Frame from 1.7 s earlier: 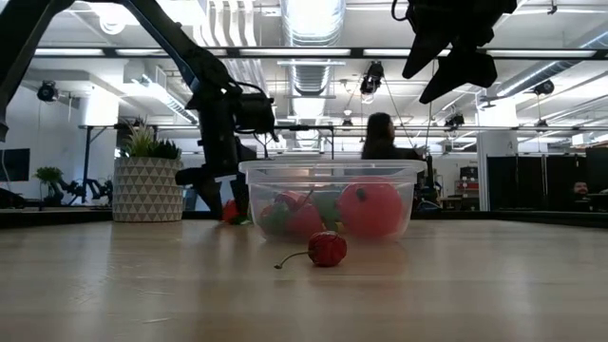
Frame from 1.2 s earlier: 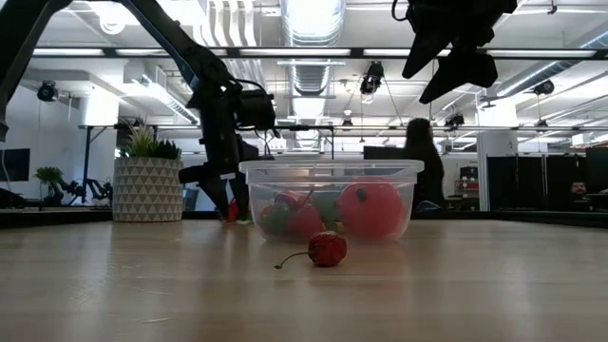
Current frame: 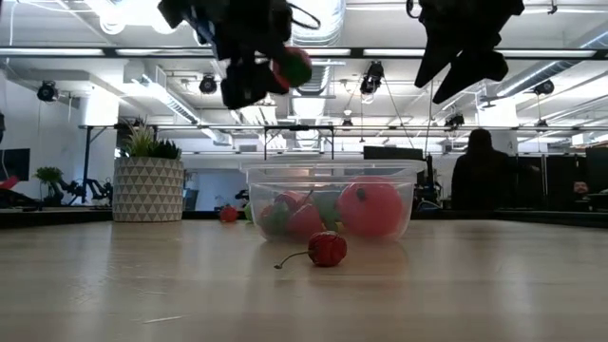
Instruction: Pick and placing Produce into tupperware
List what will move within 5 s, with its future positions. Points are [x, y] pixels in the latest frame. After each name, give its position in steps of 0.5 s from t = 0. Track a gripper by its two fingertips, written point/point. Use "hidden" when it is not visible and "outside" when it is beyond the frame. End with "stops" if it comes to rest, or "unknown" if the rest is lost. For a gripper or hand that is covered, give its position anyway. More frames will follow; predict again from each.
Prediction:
large red strawberry with green top: [291, 67] [310, 143] [323, 194] stops
dark red cherry with stem: [327, 249] [327, 249] [327, 249] [327, 249] [327, 249] [327, 249] [328, 249] [328, 247] [326, 198] [344, 60] [341, 160]
robot's left gripper: [284, 92]/[285, 67] [288, 141]/[304, 99] [212, 116]/[204, 76] [171, 104]/[152, 73] [147, 106]/[123, 74] [144, 106]/[119, 74] [144, 106]/[119, 74] [144, 107]/[118, 75] [142, 111]/[116, 79] [143, 111]/[118, 79] [148, 110]/[124, 79]
robot's right gripper: [418, 88]/[435, 102] [426, 86]/[439, 104] [413, 18]/[414, 65] [340, 107]/[372, 142] [298, 135]/[368, 167] [289, 189]/[366, 210] [301, 240]/[372, 254] [316, 245]/[353, 252] [296, 207]/[318, 213] [322, 54]/[335, 58] [328, 160]/[348, 159]

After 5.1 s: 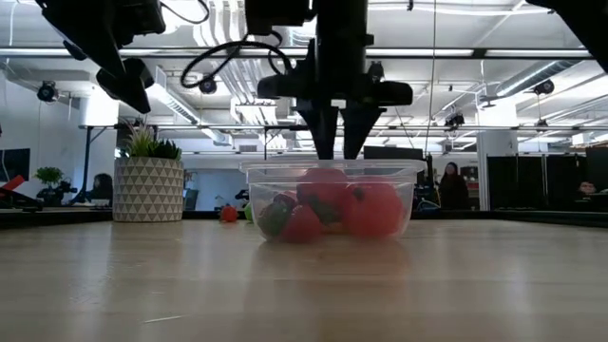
green fruit: [256, 212] [256, 212] [256, 212] [256, 212] [256, 212] [256, 212] [256, 212] [256, 212] [255, 212] [257, 205] [268, 181]
robot's left gripper: [147, 112]/[125, 80] [172, 118]/[163, 89] [237, 72]/[248, 44] [283, 98]/[291, 71] [273, 126]/[285, 114] [251, 159]/[270, 146] [244, 188]/[266, 179] [246, 207]/[269, 202] [247, 213]/[270, 209] [251, 212]/[267, 210] [263, 182]/[277, 174]
robot's right gripper: [329, 164]/[349, 163] [349, 97]/[356, 105] outside [453, 22]/[448, 34] [465, 46]/[461, 57] [462, 68]/[459, 78] [461, 87]/[459, 96] stops

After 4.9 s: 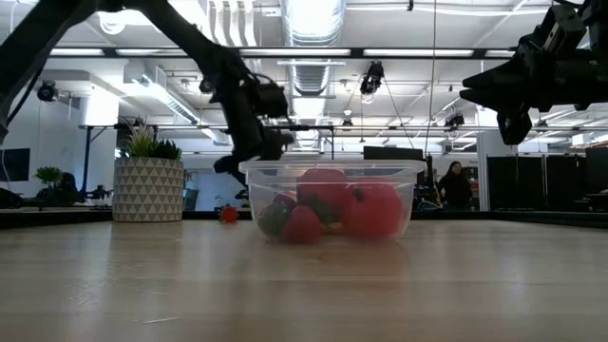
green fruit: [264, 181] [282, 181] [300, 180] stops
robot's left gripper: [259, 196]/[273, 191] [287, 122]/[295, 100] [305, 148]/[325, 114] [263, 139]/[290, 132] [222, 175]/[248, 175] [217, 198]/[244, 198] [215, 214]/[241, 216] [222, 213]/[241, 214] [219, 214]/[237, 216] [219, 217]/[231, 219] [222, 218]/[234, 219]

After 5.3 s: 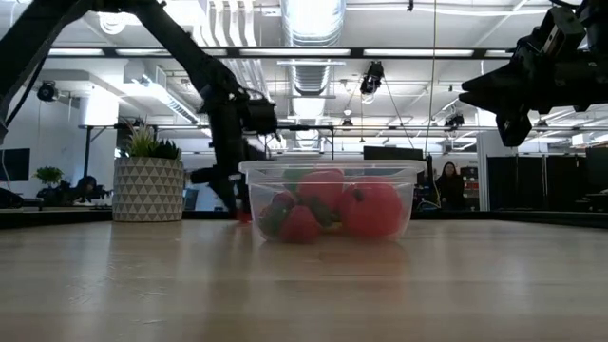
small red fruit: [243, 216] hidden hidden hidden hidden hidden hidden [322, 123] [337, 158] [347, 183] [346, 184]
robot's left gripper: [234, 214]/[246, 213] [271, 155]/[278, 152] [271, 171]/[284, 169] [264, 205]/[287, 202] [268, 219]/[286, 219] [272, 216]/[281, 217] [276, 211]/[284, 212] [317, 148]/[323, 141] [316, 137]/[328, 122] [304, 72]/[324, 39] [236, 10]/outside

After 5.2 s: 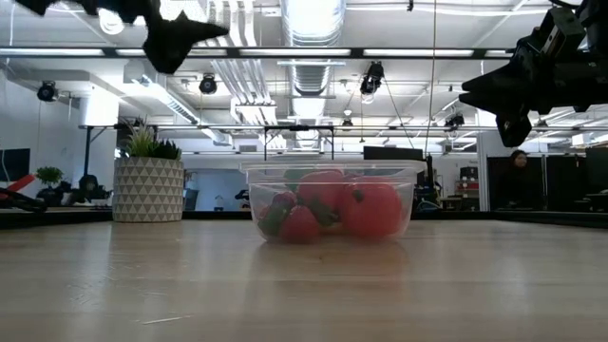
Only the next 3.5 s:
robot's left gripper: [228, 29]/outside [189, 72]/[178, 41] [173, 97]/[168, 74] [163, 112]/[156, 91] [159, 117]/[152, 98] [159, 124]/[152, 107] [159, 129]/[152, 113] [159, 129]/[152, 113]

